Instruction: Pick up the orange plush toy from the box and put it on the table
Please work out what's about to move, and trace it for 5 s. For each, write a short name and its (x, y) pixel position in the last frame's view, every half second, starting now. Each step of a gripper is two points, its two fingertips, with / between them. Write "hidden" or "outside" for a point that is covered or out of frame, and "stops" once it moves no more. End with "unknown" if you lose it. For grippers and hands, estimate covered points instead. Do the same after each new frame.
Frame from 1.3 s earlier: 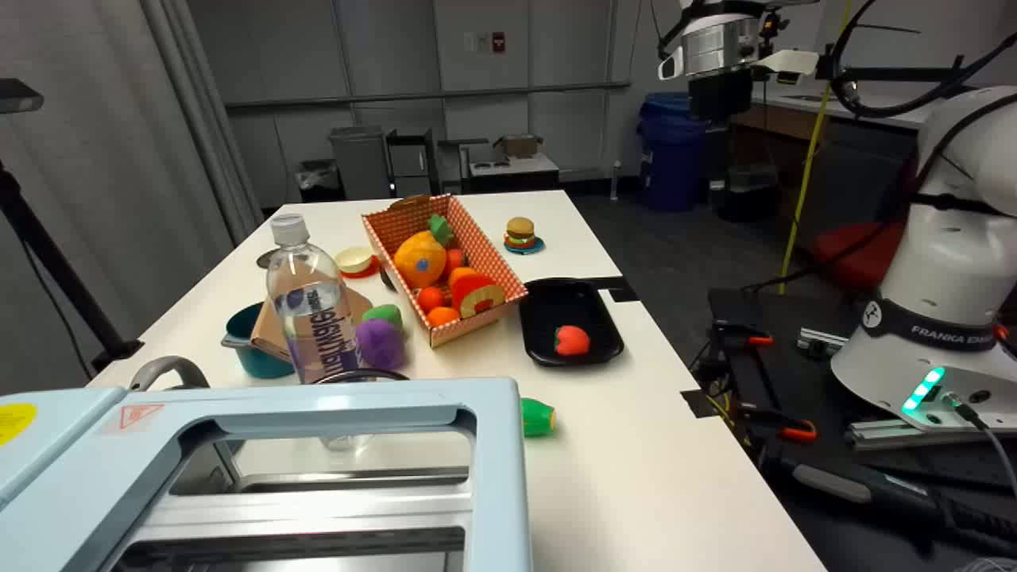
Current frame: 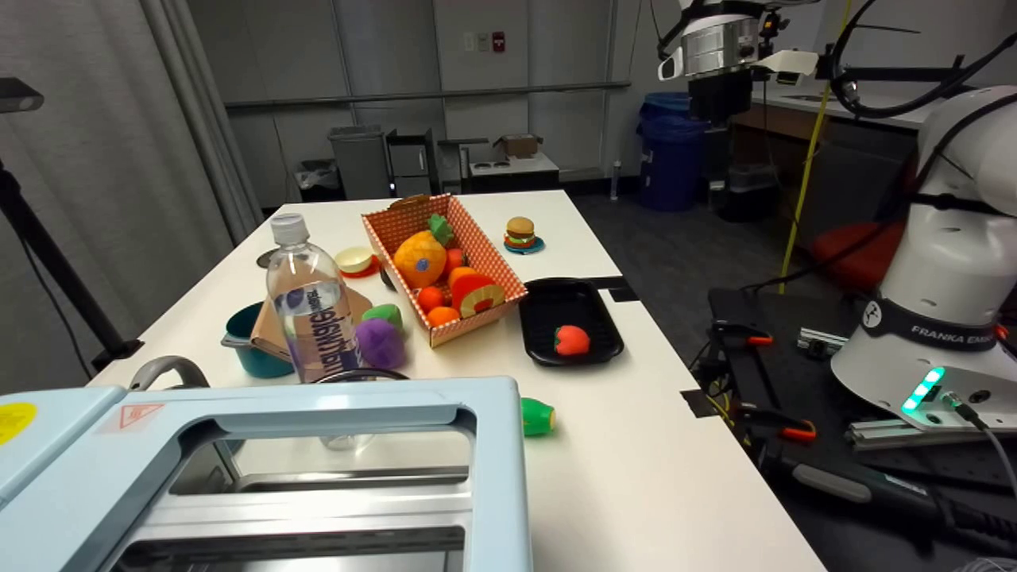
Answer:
gripper: (722, 191)/(719, 206) (722, 191)/(718, 206) (722, 191)/(718, 206) (722, 191)/(719, 207) (719, 189)/(715, 208) (655, 198)/(649, 234) (567, 211)/(569, 255) (497, 223)/(501, 271) (459, 244)/(458, 291) (456, 264)/(448, 310) (466, 272)/(456, 307)

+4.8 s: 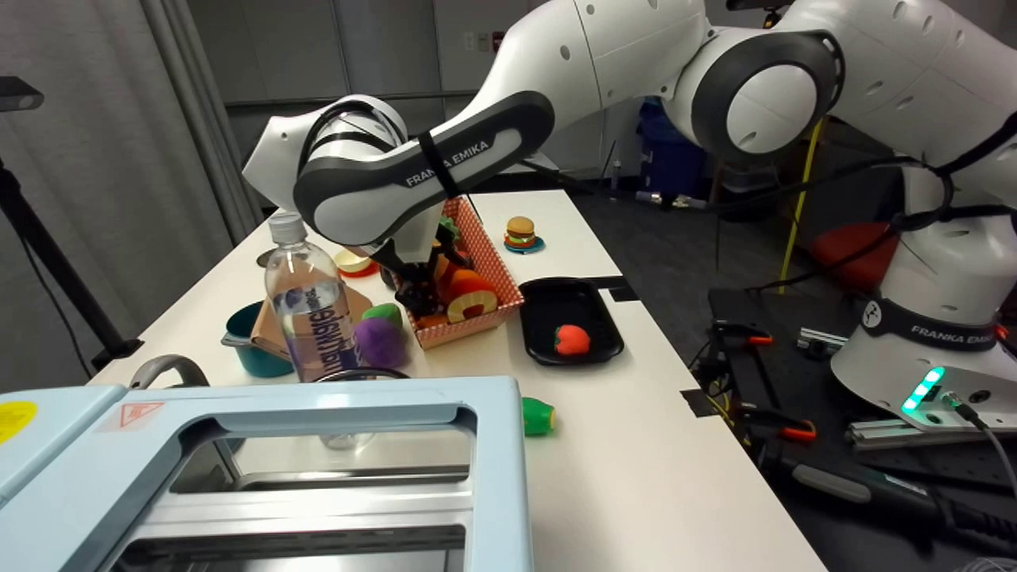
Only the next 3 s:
red-orange round plush toy: (464, 291) (469, 294) (469, 291) (449, 288) (424, 284) (417, 287) (416, 314)
gripper: (462, 265)/(452, 310) (465, 284)/(457, 304) (453, 291)/(452, 292) (421, 270)/(420, 271) (401, 261)/(400, 262) (395, 268)/(395, 269) (395, 272)/(394, 274)

